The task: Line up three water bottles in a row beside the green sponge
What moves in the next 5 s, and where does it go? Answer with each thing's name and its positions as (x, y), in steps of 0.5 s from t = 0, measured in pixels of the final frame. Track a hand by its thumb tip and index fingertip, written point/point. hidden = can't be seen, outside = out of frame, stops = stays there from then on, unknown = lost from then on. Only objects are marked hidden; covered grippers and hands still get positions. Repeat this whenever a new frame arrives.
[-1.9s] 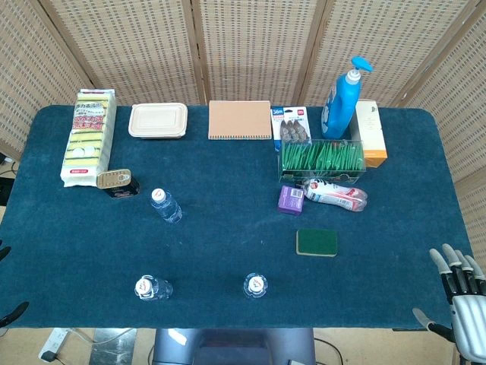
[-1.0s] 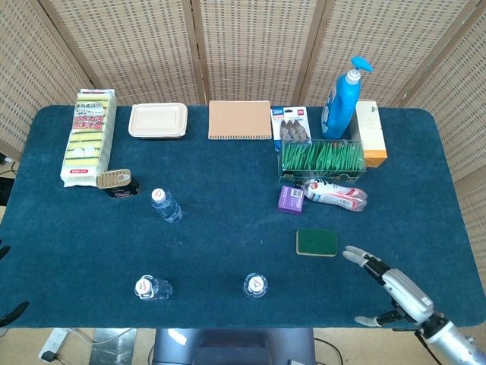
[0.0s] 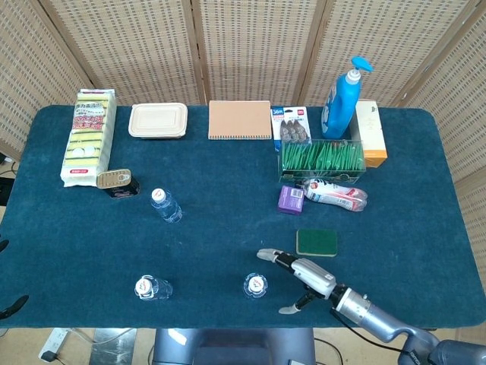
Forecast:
clear water bottle with white cap: (255, 286) (255, 286) (260, 285) (256, 249) (262, 234) (273, 233) (282, 232) stops
left robot hand: (28, 296)/(8, 241) (25, 296)/(4, 241) (24, 297)/(2, 242) (25, 299)/(4, 242) (22, 298)/(1, 243) (25, 299)/(4, 243) (24, 300)/(4, 244) (24, 302)/(3, 245) (43, 303)/(34, 243) (106, 308)/(112, 250) (141, 308)/(148, 253)
right robot hand: (279, 311)/(257, 255) (261, 310)/(240, 264) (256, 300)/(249, 272) (249, 264)/(246, 239) (256, 246)/(255, 224) (267, 245)/(265, 220) (275, 247)/(266, 206) (294, 255)/(290, 199) (356, 276)/(359, 214) (389, 311)/(399, 247) (396, 316)/(409, 252)

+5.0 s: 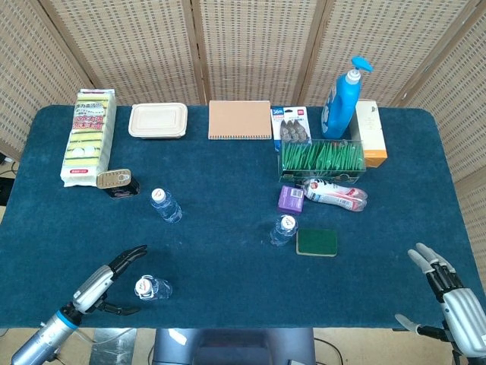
clear water bottle with white cap: (154, 288) (155, 287) (159, 279) (180, 254) (221, 231) (243, 228) (250, 230) stops
left robot hand: (140, 309)/(147, 252) (157, 302)/(164, 266) (169, 292)/(175, 269) (191, 266)/(195, 247) (232, 244)/(235, 226) (252, 241)/(254, 221) (259, 242)/(261, 221) (260, 241)/(264, 202) (253, 243)/(254, 194) (237, 238)/(236, 182) (188, 220)/(179, 155)
right robot hand: (396, 316)/(409, 252) (397, 316)/(412, 251) (398, 315)/(414, 249) (399, 314)/(416, 248) (401, 312)/(419, 245) (404, 309)/(422, 243) (405, 309)/(422, 243) (406, 308)/(423, 243) (407, 309)/(425, 243) (403, 311)/(420, 246) (398, 317)/(413, 250)

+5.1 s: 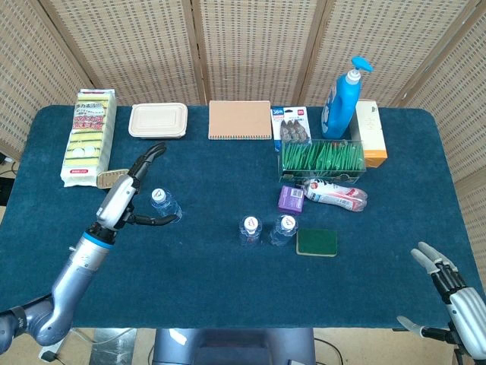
clear water bottle with white cap: (166, 206) (166, 206) (166, 206) (166, 206) (166, 210) (179, 221) (209, 230) (219, 228) (219, 231) (213, 230) (213, 230)
left robot hand: (177, 216)/(166, 148) (134, 208)/(118, 154) (158, 217)/(146, 170) (177, 219)/(166, 178) (178, 212)/(181, 194) (194, 225)/(199, 210) (221, 237)/(226, 221) (230, 236)/(235, 219) (232, 241)/(239, 215) (226, 242)/(227, 195) (207, 244)/(207, 188)
right robot hand: (397, 318)/(412, 251) (391, 321)/(402, 255) (391, 320)/(401, 254) (393, 319)/(404, 252) (394, 319)/(406, 252) (393, 321)/(403, 254) (396, 321)/(407, 253) (396, 320)/(409, 252) (399, 319)/(411, 251) (398, 317)/(412, 249) (396, 319)/(408, 252)

